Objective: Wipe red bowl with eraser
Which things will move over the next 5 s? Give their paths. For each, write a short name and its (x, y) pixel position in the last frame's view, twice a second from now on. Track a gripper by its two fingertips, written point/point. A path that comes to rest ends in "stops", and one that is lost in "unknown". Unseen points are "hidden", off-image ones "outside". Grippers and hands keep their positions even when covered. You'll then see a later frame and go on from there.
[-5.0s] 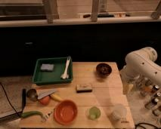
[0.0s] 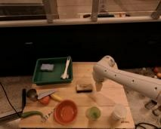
robot's right gripper: (98, 91)/(94, 75) (98, 90)/(94, 75) (98, 90)/(94, 75) (98, 90)/(94, 75) (98, 91)/(95, 76) (99, 91)/(95, 76) (99, 91)/(95, 76) (99, 91)/(95, 77) (100, 91)/(95, 77) (100, 92)/(95, 77) (95, 91)/(90, 77)

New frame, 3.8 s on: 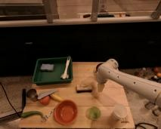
rectangular whiteboard eraser: (84, 88) (84, 88) (84, 88) (84, 88) (84, 88) (84, 88) (84, 89) (84, 90) (83, 91) (83, 92) (83, 94)
robot's right gripper: (100, 91)/(95, 77) (100, 92)/(95, 77) (97, 91)/(92, 77) (92, 92)/(85, 77) (87, 94)/(80, 80) (87, 94)/(81, 82) (87, 91)/(85, 86) (86, 88)/(86, 87) (89, 85)/(89, 84) (90, 82)/(89, 81) (88, 82)/(87, 82)

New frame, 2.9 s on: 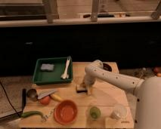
rectangular whiteboard eraser: (84, 88) (84, 90) (84, 91) (83, 92) (83, 93) (82, 95) (82, 96) (81, 97) (80, 99) (79, 101) (77, 103)
robot's right gripper: (87, 91)/(84, 85) (86, 88)/(86, 87) (88, 87)/(88, 86) (90, 82)/(90, 82) (88, 82)/(87, 81) (89, 88)/(88, 87) (87, 92)/(86, 91) (84, 95)/(83, 95) (80, 100)/(79, 99) (75, 105)/(74, 104) (73, 107)/(72, 106)

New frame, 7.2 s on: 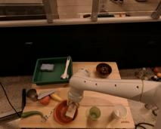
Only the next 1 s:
rectangular whiteboard eraser: (72, 110) (71, 110) (64, 109)
robot's right gripper: (73, 107)/(72, 107) (72, 107)/(71, 107) (64, 106)/(63, 106)

